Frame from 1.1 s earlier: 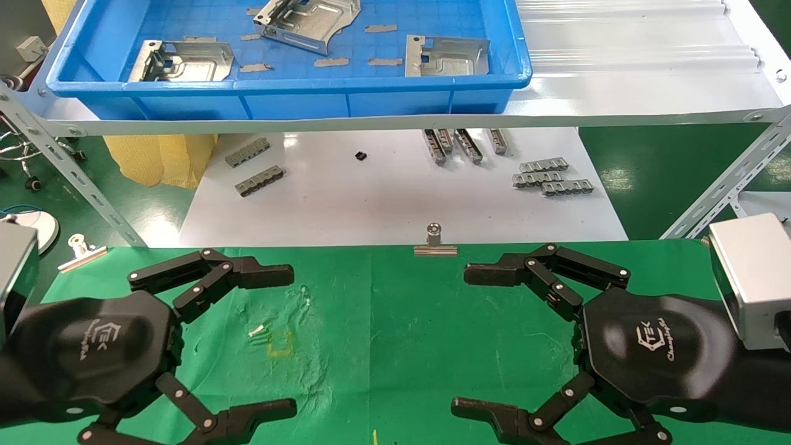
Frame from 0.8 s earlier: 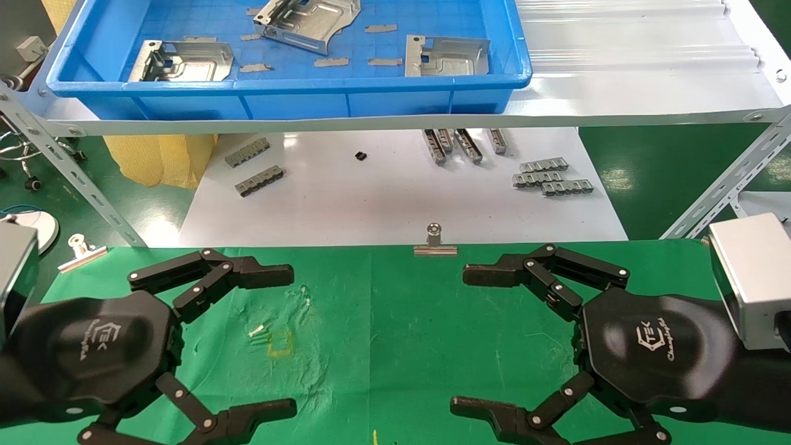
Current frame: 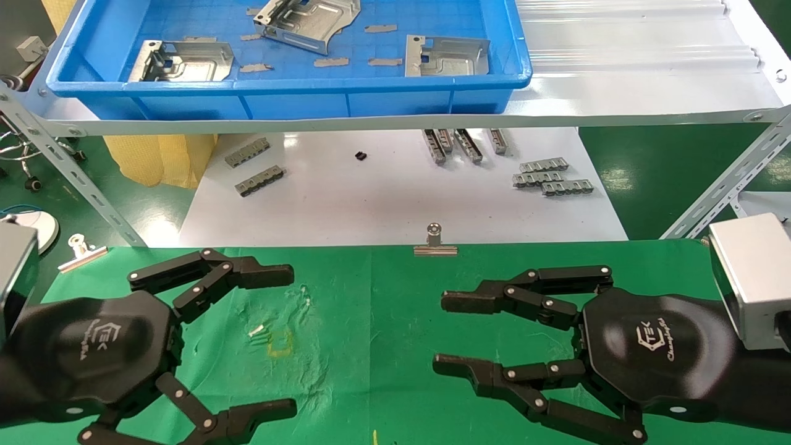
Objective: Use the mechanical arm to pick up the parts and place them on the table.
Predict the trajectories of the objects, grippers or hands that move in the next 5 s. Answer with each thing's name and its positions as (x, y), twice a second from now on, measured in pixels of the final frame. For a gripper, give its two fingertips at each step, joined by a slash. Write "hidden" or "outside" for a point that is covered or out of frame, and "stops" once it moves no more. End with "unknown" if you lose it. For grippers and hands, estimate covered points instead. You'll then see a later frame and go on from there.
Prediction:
robot's left gripper: (291, 394)/(290, 286) (339, 313)/(328, 211) (296, 18)/outside (223, 7)/outside (284, 9)/outside (299, 16)/outside (299, 9)/outside (298, 13)/outside (287, 10)/(275, 3) outside outside
robot's right gripper: (485, 357)/(486, 307) (481, 338)/(481, 323) (480, 333)/(481, 328) (480, 333)/(481, 328) (480, 333)/(481, 328) (480, 333)/(481, 328) (480, 333)/(481, 328) (480, 333)/(481, 328) (480, 333)/(481, 328) (481, 342)/(482, 319) (488, 366)/(489, 300)

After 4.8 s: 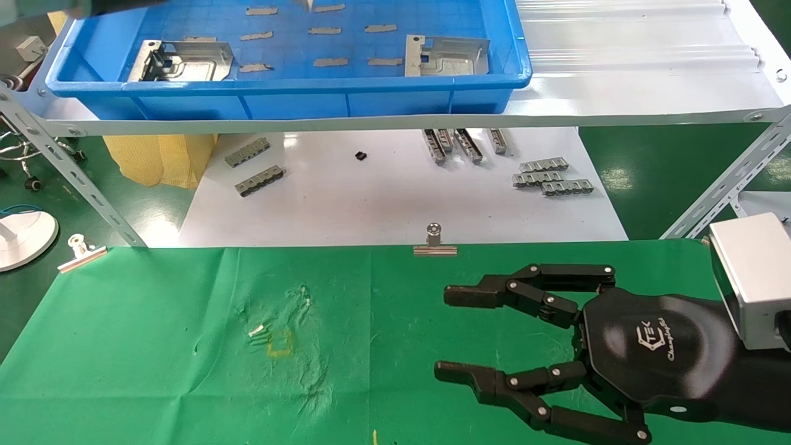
stamped metal plate with curved edge: (309, 0) (306, 44) (281, 133) (274, 272) (276, 297) (279, 323) (284, 328) stops
robot's left gripper: outside (273, 16)/(268, 6) (252, 135)/(250, 125) (259, 248)/(258, 240) (259, 302)/(260, 294) (270, 301)/(271, 291) (271, 290)/(269, 265) (267, 281)/(259, 236) (276, 280)/(264, 226) (284, 282)/(270, 222) (288, 303)/(276, 232)
robot's right gripper: (484, 354)/(485, 309) (495, 378)/(495, 292) (501, 389)/(501, 286) stops

